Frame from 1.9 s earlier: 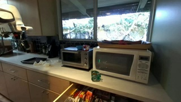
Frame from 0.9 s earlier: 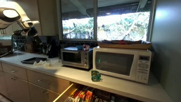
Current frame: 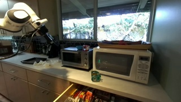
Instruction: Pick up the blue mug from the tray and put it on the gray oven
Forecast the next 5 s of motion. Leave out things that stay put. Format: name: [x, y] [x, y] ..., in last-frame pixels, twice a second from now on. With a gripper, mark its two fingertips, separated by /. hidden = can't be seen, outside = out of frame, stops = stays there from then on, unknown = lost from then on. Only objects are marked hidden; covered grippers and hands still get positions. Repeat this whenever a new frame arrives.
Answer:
gripper: [55, 45]/[56, 44] [73, 50]/[75, 46] [85, 49]/[86, 45] [84, 48]/[86, 43] [92, 43]/[93, 39] [102, 41]/[99, 38] [107, 39]/[102, 37] [109, 43]/[104, 40] [111, 42]/[106, 39] [111, 43]/[107, 41] [110, 43]/[109, 43]

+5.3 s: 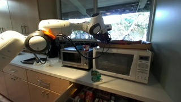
blue mug: [107, 43] [105, 40] [103, 36] [93, 32] [82, 27] [77, 27] [74, 29] [72, 31] [72, 32] [71, 34] [67, 38]
gripper: [109, 43]/[109, 43] [109, 42]/[108, 41] [108, 36]/[107, 36] [98, 27]/[98, 27] [84, 25]/[84, 25] [83, 26]/[83, 26] [77, 28]/[77, 28] [76, 30]/[76, 30] [77, 31]/[76, 31] [76, 33]/[75, 33] [72, 37]/[72, 37]

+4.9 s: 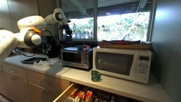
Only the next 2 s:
blue mug: [67, 38] [69, 40] [70, 42] [72, 44] [73, 46]
gripper: [72, 37]/[72, 37] [72, 39]/[72, 39] [73, 40]/[73, 40] [75, 42]/[75, 42] [75, 43]/[75, 44]

